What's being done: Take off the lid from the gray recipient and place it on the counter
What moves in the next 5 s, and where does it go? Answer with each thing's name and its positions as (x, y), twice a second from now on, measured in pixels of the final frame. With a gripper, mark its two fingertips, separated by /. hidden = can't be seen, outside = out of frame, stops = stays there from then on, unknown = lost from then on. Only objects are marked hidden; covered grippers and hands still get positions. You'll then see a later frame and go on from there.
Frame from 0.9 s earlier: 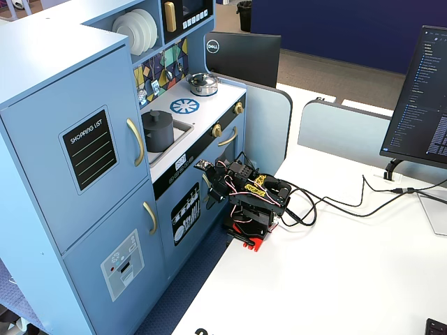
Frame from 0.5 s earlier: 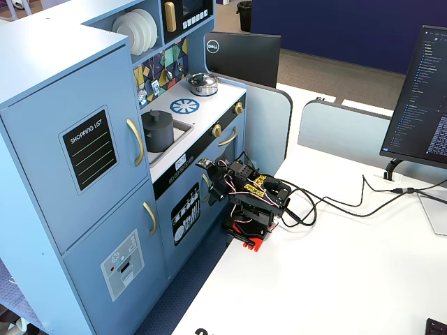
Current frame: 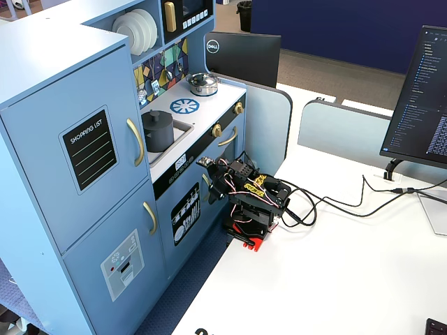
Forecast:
gray round lid: (156, 119) (156, 119) (156, 119) (156, 119) (156, 119) (156, 119) (165, 114) (181, 107) (195, 103) (196, 110) (196, 112)
black robot gripper: (210, 204)/(209, 202) (191, 174)/(194, 169) (172, 144)/(179, 137) (157, 125)/(167, 117) (149, 123)/(158, 115) (148, 119)/(153, 113) (159, 112)/(163, 109) (176, 105)/(180, 103) (191, 101)/(195, 99) (192, 109)/(197, 107) (190, 111)/(197, 108)

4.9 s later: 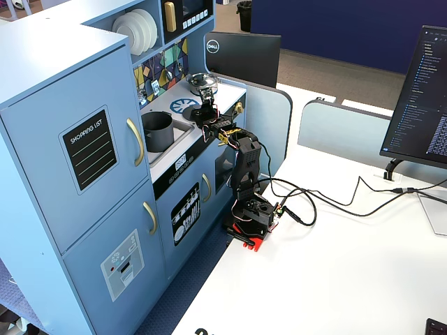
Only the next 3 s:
black robot gripper: (191, 112)/(197, 109) (187, 109)/(199, 106) (194, 129)/(203, 124) (196, 184)/(199, 179) (203, 197)/(204, 193) (209, 207)/(207, 205) (208, 208)/(207, 205)

